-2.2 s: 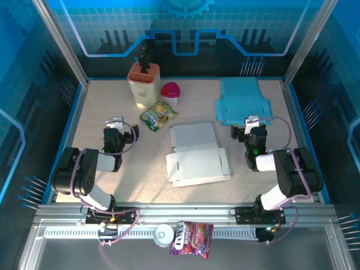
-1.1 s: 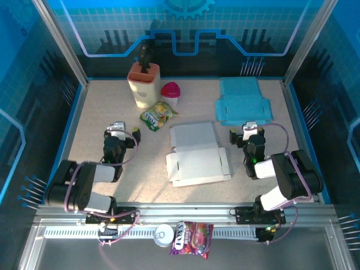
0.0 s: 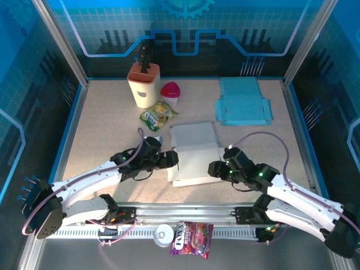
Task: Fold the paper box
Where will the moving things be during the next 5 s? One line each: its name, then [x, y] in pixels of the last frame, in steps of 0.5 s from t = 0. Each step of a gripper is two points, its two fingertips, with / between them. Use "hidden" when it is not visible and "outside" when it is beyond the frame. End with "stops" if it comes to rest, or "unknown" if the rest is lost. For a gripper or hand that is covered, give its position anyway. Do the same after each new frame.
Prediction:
white paper box: [197, 155] [197, 155] [199, 153] [200, 152] [197, 148] [194, 146] [196, 143] [199, 140] [201, 136] [206, 128] [209, 128]
robot's left gripper: [162, 161]/[176, 158] [165, 150]/[174, 146] [172, 144]/[179, 140] [176, 139]/[176, 139] [172, 129]/[172, 128] [171, 131]/[171, 131] [170, 131]/[170, 131] [170, 133]/[170, 132] [169, 135]/[170, 132] [159, 130]/[168, 124] [169, 146]/[180, 154]
robot's right gripper: [210, 169]/[220, 171] [208, 163]/[216, 167] [207, 163]/[215, 168] [209, 165]/[217, 172] [205, 168]/[214, 179] [201, 164]/[207, 178] [201, 157]/[203, 166] [209, 150]/[209, 154] [208, 147]/[208, 147] [210, 127]/[210, 127] [222, 124]/[222, 124]

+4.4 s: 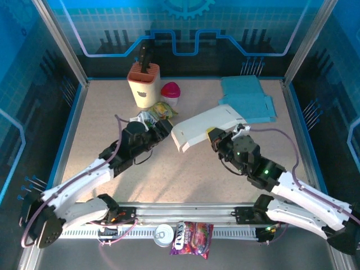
white paper box: [206, 128] [208, 128] [211, 128] [212, 128] [210, 131] [206, 137] [206, 137] [206, 138] [205, 142] [203, 147] [200, 150]
robot's left gripper: [163, 131]/[171, 124] [165, 140]/[175, 144] [183, 146]/[194, 161] [189, 135]/[196, 143] [187, 133]/[187, 133] [181, 136]/[181, 136] [181, 136]/[181, 137] [180, 137]/[180, 137] [167, 136]/[181, 143] [147, 142]/[159, 145] [148, 153]/[155, 154]
robot's right gripper: [209, 131]/[209, 131] [221, 124]/[221, 124] [220, 127]/[220, 127] [219, 128]/[219, 128] [214, 117]/[218, 130] [206, 113]/[210, 124] [200, 113]/[202, 119] [201, 117]/[201, 118] [202, 123]/[202, 123] [191, 127]/[191, 127] [189, 134]/[189, 134]

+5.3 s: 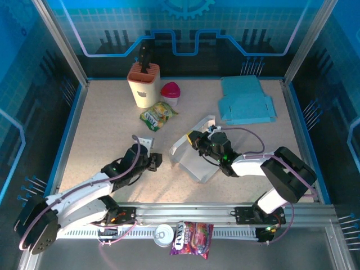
robot's left gripper: [155, 154]/[160, 155] [165, 155]/[171, 158] [171, 157]/[176, 161] [173, 156]/[178, 159] [177, 156]/[180, 157] [178, 153]/[182, 154] [179, 151]/[182, 152] [181, 148]/[181, 148] [181, 147]/[184, 147] [181, 145]/[182, 145] [181, 143]/[181, 144]
robot's right gripper: [188, 134]/[188, 134] [189, 134]/[189, 134] [188, 134]/[188, 134] [188, 134]/[188, 134] [190, 134]/[190, 134] [192, 133]/[192, 133] [193, 133]/[193, 133] [195, 132]/[195, 132] stops

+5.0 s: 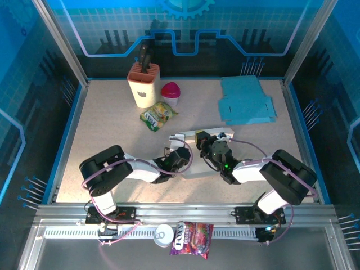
white paper box: [204, 152] [195, 152] [187, 151] [185, 149] [186, 144] [185, 144] [184, 144] [185, 145] [187, 146] stops
robot's left gripper: [181, 143]/[181, 144] [169, 136]/[170, 136] [159, 143]/[160, 143] [160, 142]/[160, 142] [164, 139]/[164, 139] [164, 139]/[164, 139] [163, 140]/[164, 140] [164, 141]/[164, 141] stops
robot's right gripper: [196, 133]/[196, 133] [210, 122]/[212, 132] [221, 131]/[223, 134] [224, 129]/[226, 130] [215, 132]/[218, 132] [212, 132]/[215, 132] [208, 133]/[212, 131] stops

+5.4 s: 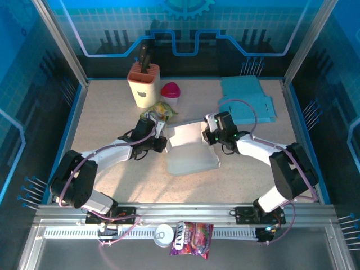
robot's left gripper: [166, 142]/[166, 142] [167, 141]/[167, 141] [166, 141]/[166, 141] [166, 140]/[166, 140] [168, 140]/[168, 140] [170, 139]/[170, 139] [171, 138]/[171, 138] [171, 138]/[171, 138] stops
robot's right gripper: [205, 133]/[208, 132] [204, 130]/[208, 129] [203, 130]/[206, 129] [205, 128]/[205, 128] [210, 134]/[210, 134] [210, 132]/[211, 132] [211, 129]/[211, 129] [213, 132]/[213, 132] [213, 135]/[213, 135] stops

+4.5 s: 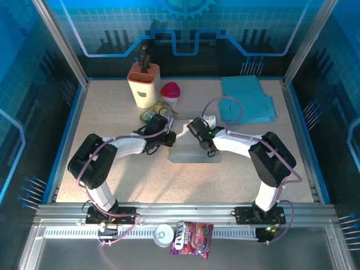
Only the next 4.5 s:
white paper box: [194, 141] [193, 142] [192, 142] [190, 142] [189, 143] [188, 143] [186, 143] [184, 142] stops
robot's left gripper: [173, 137]/[174, 138] [174, 137]/[174, 137] [170, 136]/[175, 137] [171, 135]/[171, 135] [169, 137]/[169, 137] [166, 137]/[166, 137] [164, 134]/[171, 134] [162, 132]/[171, 132] [161, 130]/[167, 131] [160, 131]/[167, 131]
robot's right gripper: [213, 135]/[213, 135] [213, 135]/[213, 135] [211, 134]/[211, 134] [210, 134]/[210, 134] [209, 134]/[209, 134] [205, 134]/[205, 134] [205, 133]/[205, 133] stops

